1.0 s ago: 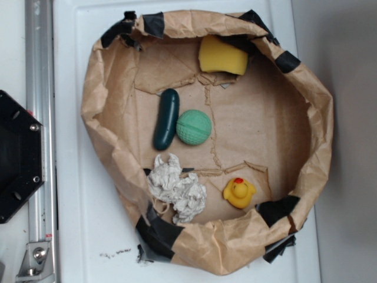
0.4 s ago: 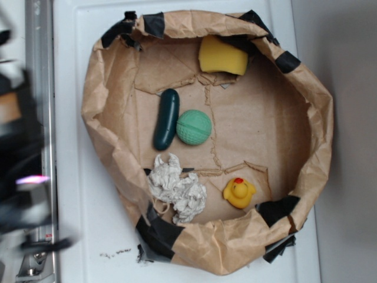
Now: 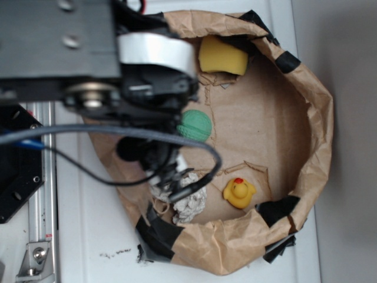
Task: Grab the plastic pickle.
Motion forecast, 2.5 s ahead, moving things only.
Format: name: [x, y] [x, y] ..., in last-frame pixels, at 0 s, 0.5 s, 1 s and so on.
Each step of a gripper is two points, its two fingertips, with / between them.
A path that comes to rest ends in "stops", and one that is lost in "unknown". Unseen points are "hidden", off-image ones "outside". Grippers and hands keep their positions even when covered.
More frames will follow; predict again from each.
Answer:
green textured ball: [194, 127] [198, 129] [218, 136] [221, 132] [217, 108] hidden
black robot gripper: [133, 100]/[174, 112] [147, 113]/[186, 121] [147, 115]/[186, 124] [157, 118]/[180, 121] [158, 110]/[183, 112] [162, 115]/[197, 121]

